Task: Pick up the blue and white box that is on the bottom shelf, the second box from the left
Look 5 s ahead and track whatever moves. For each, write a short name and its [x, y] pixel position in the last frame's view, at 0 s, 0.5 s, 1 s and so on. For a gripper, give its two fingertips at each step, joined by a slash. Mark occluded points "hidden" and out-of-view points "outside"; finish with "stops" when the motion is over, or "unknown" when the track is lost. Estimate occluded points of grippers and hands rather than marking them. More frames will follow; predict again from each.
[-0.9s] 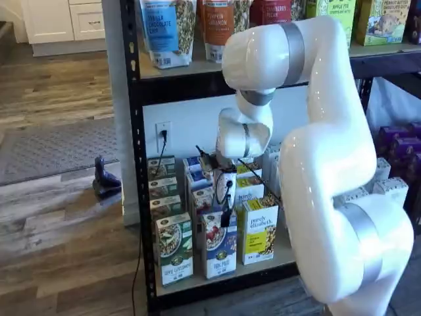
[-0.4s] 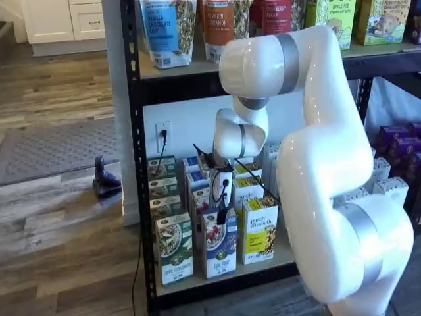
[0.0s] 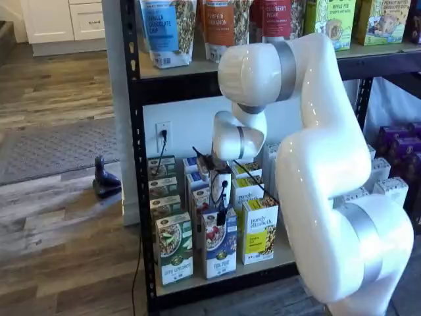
robot gripper: [220, 224]/[217, 208] [221, 226]/[218, 210] [221, 229]/[218, 214] [222, 233]/[218, 217] [222, 236]/[218, 221] [223, 237]/[219, 226] [222, 237]/[219, 228] [221, 237]/[218, 228] stops

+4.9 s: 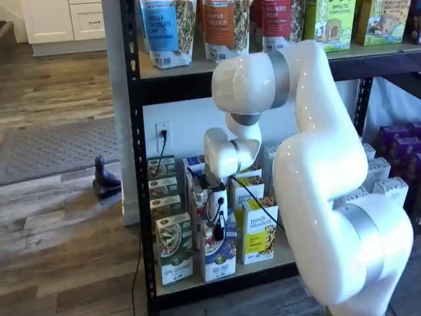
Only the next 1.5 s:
blue and white box: [218, 247] [219, 245] [218, 242] [220, 238]
robot gripper: [219, 240]/[216, 231] [219, 238]/[216, 229] [218, 234]/[216, 225] [220, 230]/[217, 221]

